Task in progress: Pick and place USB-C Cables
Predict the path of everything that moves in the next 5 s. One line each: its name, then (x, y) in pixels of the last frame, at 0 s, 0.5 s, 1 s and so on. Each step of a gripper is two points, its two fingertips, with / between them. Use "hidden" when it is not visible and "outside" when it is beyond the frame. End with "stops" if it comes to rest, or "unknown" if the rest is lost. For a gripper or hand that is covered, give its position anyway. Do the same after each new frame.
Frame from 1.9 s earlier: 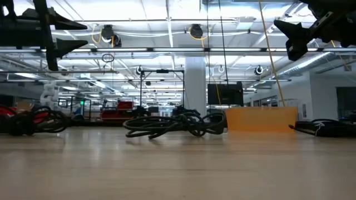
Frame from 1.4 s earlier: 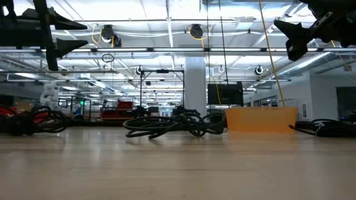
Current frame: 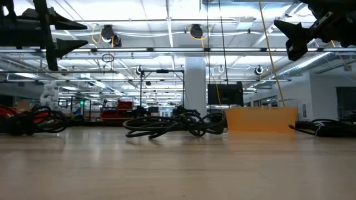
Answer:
small black coiled cable: (38, 121) (38, 121) (38, 121) (38, 121) (38, 121) (38, 121) (38, 121) (38, 121) (91, 76) (143, 36) (167, 44)
robot's left gripper: (89, 41)/(88, 28) (89, 41)/(88, 28) (89, 30)/(85, 15) (94, 28)/(89, 13) (78, 70)/(74, 58) (50, 100)/(49, 94) (41, 117)/(37, 116) (44, 122)/(44, 122) (109, 73)/(109, 73) (154, 13)/(154, 13) (183, 29)/(183, 28)
robot's right gripper: (297, 14)/(278, 37) (296, 14)/(278, 37) (296, 14)/(278, 37) (297, 14)/(278, 37) (296, 14)/(278, 37) (296, 14)/(278, 37) (296, 14)/(278, 37) (296, 14)/(278, 37) (296, 14)/(278, 37) (297, 10)/(278, 32) outside/(278, 21)

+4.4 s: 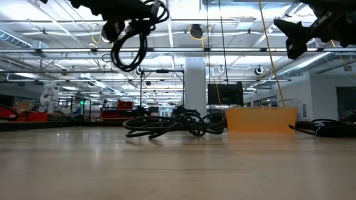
small black coiled cable: (140, 35) (164, 43) (189, 51) (207, 54) (222, 52) (228, 57) (228, 64) (229, 68) (239, 71) (240, 80) (239, 83)
robot's left gripper: (151, 14)/(151, 14) (181, 27)/(181, 27) (192, 37)/(192, 37) (217, 42)/(217, 42) (229, 38)/(229, 38) (233, 43)/(233, 43) (233, 55)/(233, 54) (234, 52)/(234, 52) (245, 56)/(245, 55) (244, 66)/(245, 66) (244, 69)/(244, 68)
robot's right gripper: (296, 13)/(278, 35) outside/(278, 22) (284, 12)/(271, 32) stops

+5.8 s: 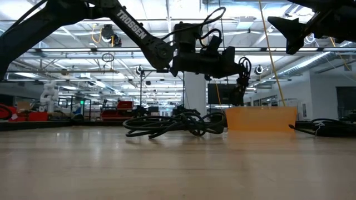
small black coiled cable: (240, 83) (247, 89) (264, 111) (264, 118) stops
robot's left gripper: (246, 69)/(246, 69) (244, 70)/(247, 69) (239, 77)/(242, 76) (247, 75)/(249, 73) (206, 80)/(208, 79) (139, 77)/(139, 73) (31, 88)/(29, 80) outside outside outside outside

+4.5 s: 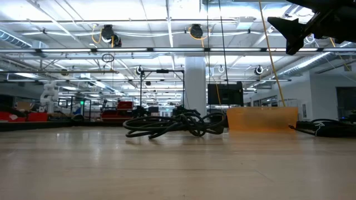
white coiled cable: hidden (53, 74) (103, 27) (166, 14) (207, 33) (240, 22) (260, 22) (264, 20) (268, 19) (270, 19) (274, 35)
robot's left gripper: outside outside (137, 12)/(136, 2) (180, 8)/(181, 1) (212, 35)/(214, 30) (244, 22)/(247, 17) (264, 21)/(267, 16) (271, 15)/(274, 9) (275, 9)/(278, 3) (271, 19)/(274, 13) (270, 34)/(273, 29)
robot's right gripper: (284, 13)/(271, 32) (284, 13)/(271, 32) (284, 12)/(271, 32) outside/(275, 17) outside/(280, 7) (281, 3)/(271, 26) (274, 16)/(266, 38) outside/(271, 24) (282, 3)/(269, 28) (275, 12)/(267, 37) (269, 29)/(264, 52)

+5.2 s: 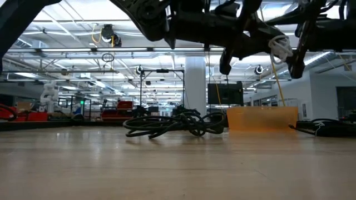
white coiled cable: (277, 44) (277, 47) (271, 49) (265, 64) (266, 66) (268, 84) (263, 96) (263, 113) stops
robot's left gripper: (279, 41)/(282, 36) (279, 45)/(285, 36) (271, 48)/(278, 34) (238, 57)/(243, 43) (247, 42)/(252, 25) (249, 40)/(254, 22) (241, 52)/(247, 35) (192, 96)/(200, 88) (178, 104)/(187, 98) (174, 122)/(186, 117) (168, 134)/(178, 132)
robot's right gripper: (266, 39)/(263, 60) (264, 50)/(264, 51) (263, 52)/(263, 53) (257, 62)/(258, 62) (260, 67)/(261, 67) (260, 85)/(261, 84) (253, 90)/(260, 89) (243, 59)/(250, 64) (262, 10)/(253, 33) (276, 18)/(265, 44) (277, 32)/(268, 57)

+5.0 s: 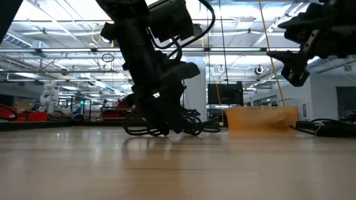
thick black coiled cable: (171, 123) (188, 113) (211, 85) (228, 60) (235, 40) (240, 25) (242, 18) (243, 16) (245, 27) (260, 65) (267, 81)
robot's left gripper: (168, 134)/(178, 132) (196, 122)/(196, 122) (237, 78)/(237, 78) (240, 66)/(240, 66) (248, 36)/(248, 36) (258, 9)/(258, 9) (260, 8)/(260, 8) (259, 12)/(260, 9) (252, 24)/(260, 7) (228, 26)/(236, 10) (223, 25)/(231, 10)
robot's right gripper: (277, 32)/(268, 57) (275, 29)/(268, 55) (268, 32)/(262, 55) (262, 38)/(257, 57) (259, 26)/(254, 44) (262, 9)/(254, 26) outside/(246, 8) outside/(241, 3) (241, 20)/(241, 22) (253, 62)/(254, 62) (260, 80)/(261, 79)

